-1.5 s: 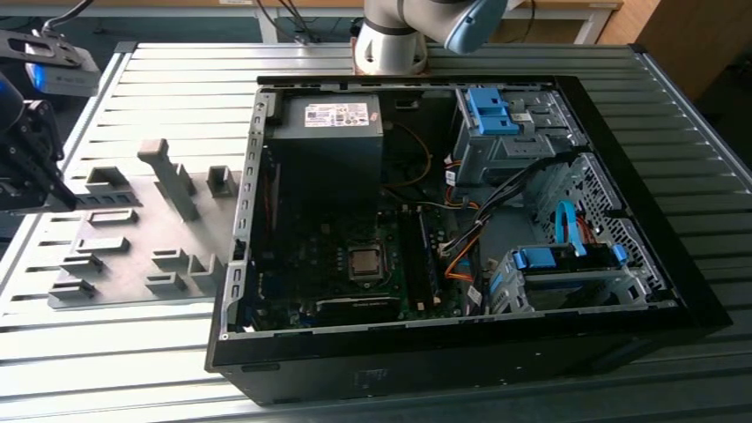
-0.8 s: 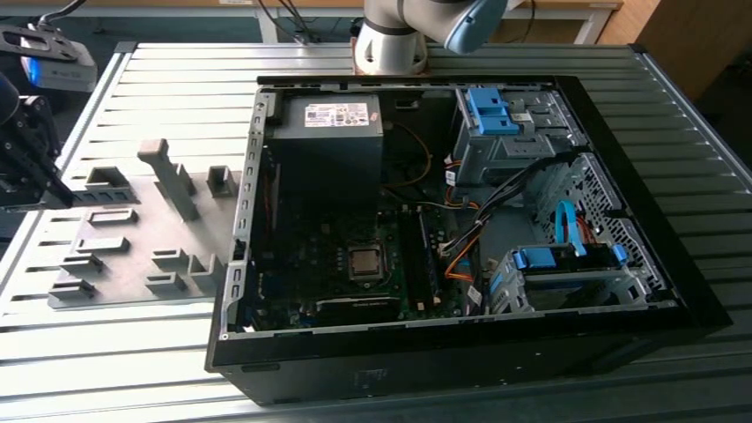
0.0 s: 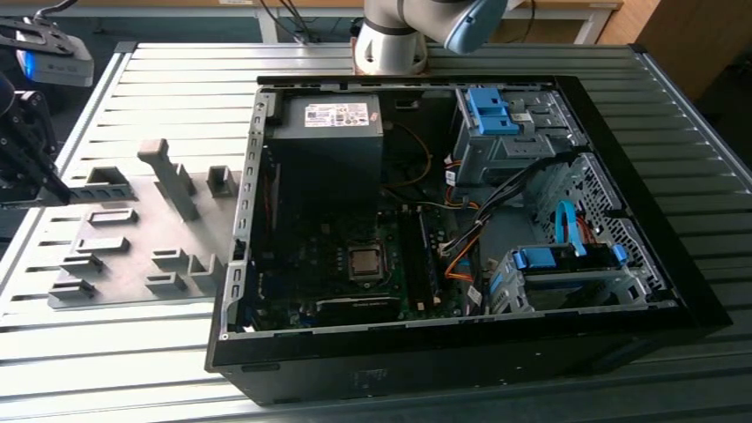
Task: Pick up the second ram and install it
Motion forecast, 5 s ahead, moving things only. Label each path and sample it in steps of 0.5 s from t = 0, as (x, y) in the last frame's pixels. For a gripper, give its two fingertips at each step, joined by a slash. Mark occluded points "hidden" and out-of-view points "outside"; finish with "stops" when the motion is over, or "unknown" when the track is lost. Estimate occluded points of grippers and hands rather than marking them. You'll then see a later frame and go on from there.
RAM stick: (55, 196) (54, 195) (52, 193) (51, 192) (50, 191) (48, 189) (46, 187) (45, 184) (42, 182) (38, 178) (34, 174)
gripper: (56, 214)/(55, 217) (55, 212)/(53, 216) (53, 211)/(52, 215) (52, 210)/(51, 213) (50, 209)/(49, 212) (49, 207)/(47, 211) (46, 205)/(45, 209) (44, 203)/(42, 206) (41, 200)/(39, 204) (38, 197)/(36, 201) (34, 194)/(33, 198)

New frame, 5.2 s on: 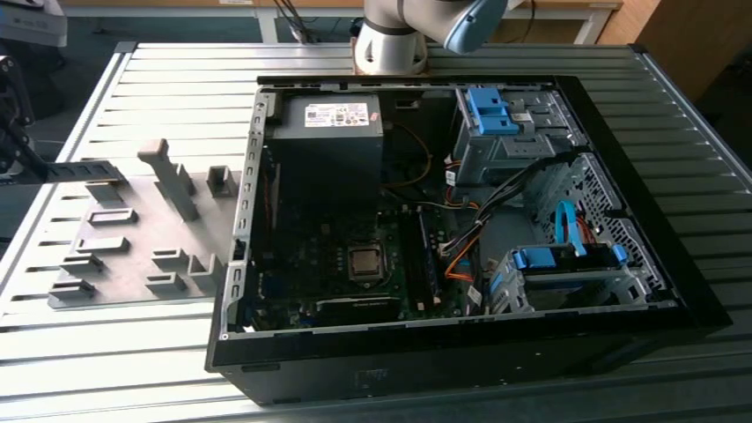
RAM stick: (33, 173) (28, 168) (22, 163) (16, 156) (11, 149) (6, 141) (1, 132) stops
gripper: (32, 193)/(31, 196) (29, 189)/(27, 193) (23, 184)/(22, 187) (17, 178)/(15, 181) (10, 172)/(8, 175) (3, 165)/(1, 168) outside stops

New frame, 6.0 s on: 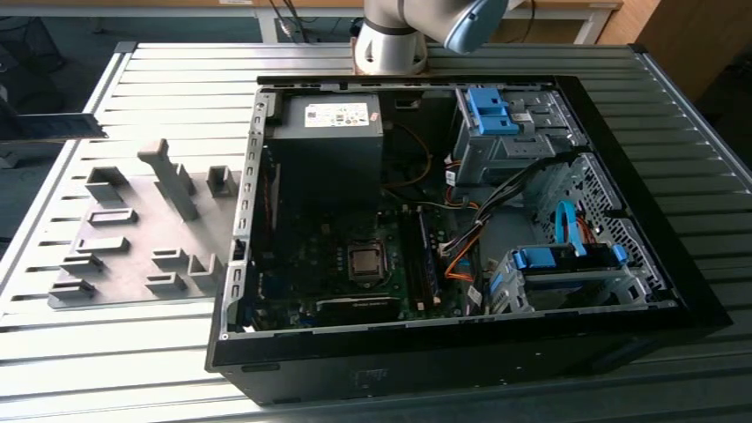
RAM stick: (11, 128) (18, 127) (25, 127) (31, 127) (37, 127) (43, 127) (49, 127) (54, 127) (59, 127) (64, 127) (68, 127)
gripper: (6, 150)/(4, 154) (12, 150)/(10, 154) (19, 150)/(17, 154) (25, 150)/(23, 153) (32, 149)/(30, 153) (38, 149)/(36, 153) (44, 149)/(42, 153) (49, 149)/(47, 152) (54, 148)/(52, 152) (59, 148)/(57, 152) (63, 148)/(61, 152)

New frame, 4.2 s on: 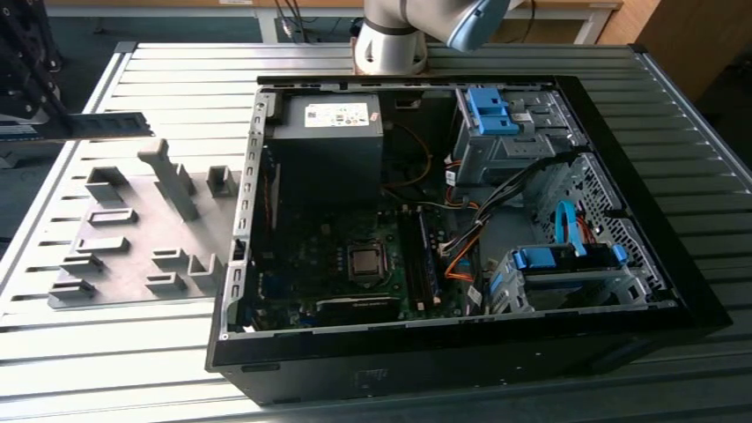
RAM stick: (61, 127) (65, 127) (69, 127) (73, 127) (78, 127) (82, 126) (86, 126) (91, 126) (95, 126) (100, 126) (104, 126)
gripper: (56, 148)/(54, 152) (60, 148)/(59, 152) (64, 148)/(63, 152) (68, 148)/(67, 152) (72, 148)/(70, 151) (76, 148)/(74, 151) (79, 147)/(78, 151) (83, 147)/(82, 151) (87, 147)/(86, 151) (92, 147)/(91, 150) (96, 147)/(95, 150)

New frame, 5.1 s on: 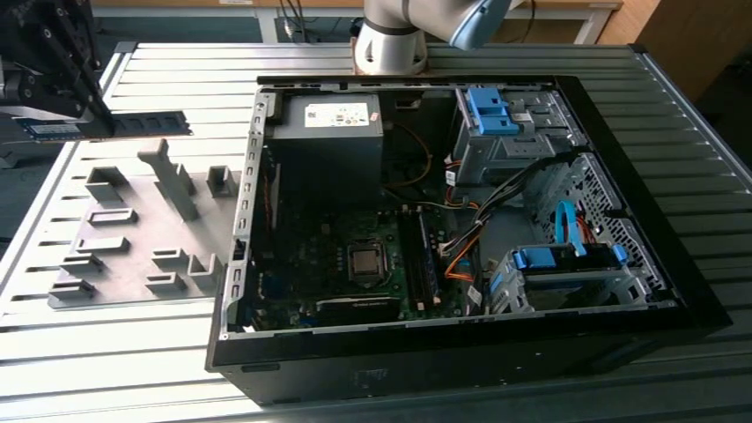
RAM stick: (105, 126) (109, 126) (113, 125) (117, 125) (122, 125) (127, 125) (132, 125) (136, 125) (142, 125) (147, 125) (153, 125)
gripper: (97, 147)/(96, 150) (101, 146)/(100, 150) (106, 146)/(104, 150) (110, 146)/(109, 150) (114, 146)/(113, 149) (119, 146)/(117, 149) (123, 145)/(122, 149) (128, 145)/(127, 149) (133, 145)/(132, 149) (139, 145)/(138, 148) (144, 144)/(144, 148)

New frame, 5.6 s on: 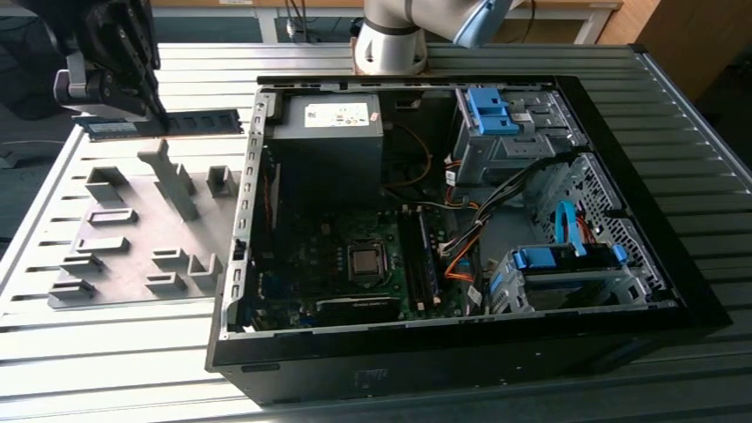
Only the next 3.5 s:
RAM stick: (160, 125) (166, 124) (172, 124) (179, 123) (188, 123) (199, 123) (210, 123) (219, 122)
gripper: (152, 144)/(151, 148) (158, 144)/(157, 148) (164, 144)/(163, 147) (170, 143)/(169, 147) (179, 143)/(178, 147) (189, 143)/(189, 146) (201, 142)/(200, 146) (212, 141)/(212, 145)

